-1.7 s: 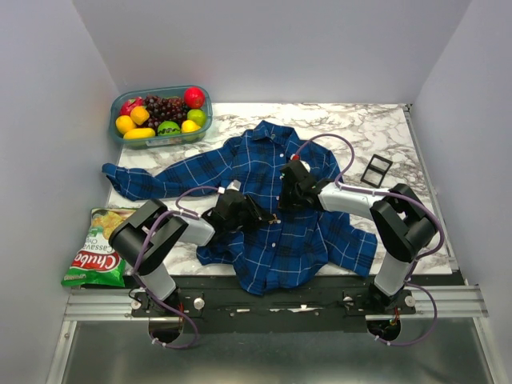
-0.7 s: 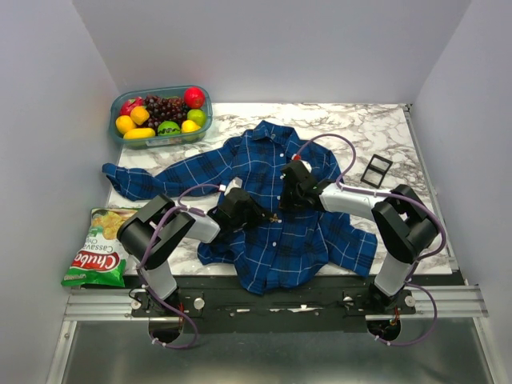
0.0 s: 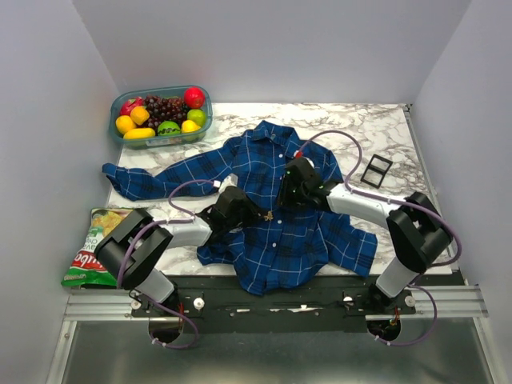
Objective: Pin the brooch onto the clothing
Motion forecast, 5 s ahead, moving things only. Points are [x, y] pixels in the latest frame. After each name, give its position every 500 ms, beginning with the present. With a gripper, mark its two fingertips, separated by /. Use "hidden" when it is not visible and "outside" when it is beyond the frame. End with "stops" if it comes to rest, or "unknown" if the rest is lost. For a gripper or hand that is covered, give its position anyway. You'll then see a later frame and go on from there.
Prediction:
small gold brooch: [269, 216] [273, 203] [291, 185] [298, 178] [298, 181] [298, 178] [295, 176] [298, 171] [299, 173] [299, 177] [302, 177]
robot's left gripper: [265, 213]/[267, 212] [269, 200]/[270, 199] [295, 173]/[296, 173] [297, 173]/[299, 172] [296, 177]/[298, 176] [296, 170]/[298, 169] [294, 172]/[295, 171] [297, 166]/[298, 165] [297, 168]/[298, 167] [297, 172]/[299, 171] [299, 175]/[301, 174]
robot's right gripper: [273, 202]/[284, 204] [281, 187]/[300, 191] [311, 172]/[328, 178] [309, 170]/[320, 173] [310, 172]/[317, 175] [312, 173]/[313, 174] stops

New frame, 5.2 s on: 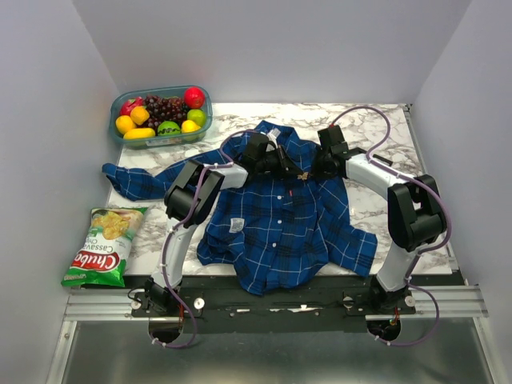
robot's right gripper: [311, 175]/[311, 175] [310, 175]/[310, 175] [313, 165]/[323, 168] [321, 170]/[325, 172] [317, 174]/[320, 175] [315, 176]/[318, 178] [314, 174]/[317, 175] [310, 173]/[312, 175] [307, 173]/[309, 174] [302, 177]/[304, 178] [300, 177]/[302, 178]

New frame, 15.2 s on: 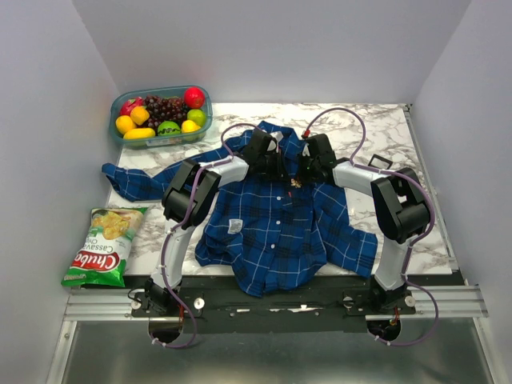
robot's left gripper: [288, 179]/[290, 179] [288, 179]/[290, 179] [288, 179]/[290, 179] [288, 180]/[290, 180] [289, 180]/[290, 180] [282, 182]/[294, 181] [276, 184]/[290, 185] [274, 184]/[287, 184] [270, 175]/[282, 174] [267, 176]/[277, 175] [266, 180]/[274, 179]
robot's right gripper: [294, 178]/[294, 178] [294, 179]/[294, 179] [296, 179]/[296, 179] [300, 178]/[300, 178] [301, 176]/[301, 176] [299, 171]/[305, 172] [308, 174]/[313, 172] [301, 178]/[306, 176] [296, 180]/[301, 177] [298, 182]/[300, 181] [298, 182]/[298, 182]

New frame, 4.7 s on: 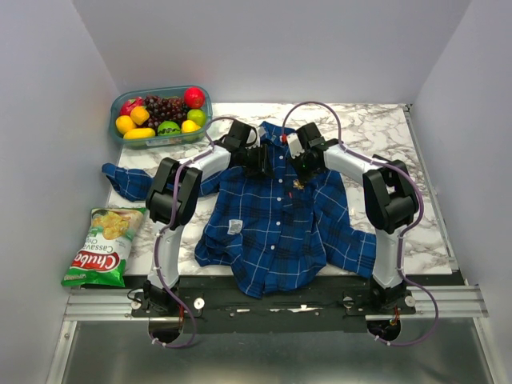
robot's left gripper: [265, 178]/[275, 176] [267, 179]/[274, 177] [263, 176]/[277, 175] [274, 186]/[289, 187] [281, 185]/[291, 185] [272, 182]/[289, 183] [282, 181]/[293, 181] [288, 182]/[299, 183] [287, 187]/[293, 187] [293, 187]/[295, 188] [295, 188]/[295, 188]

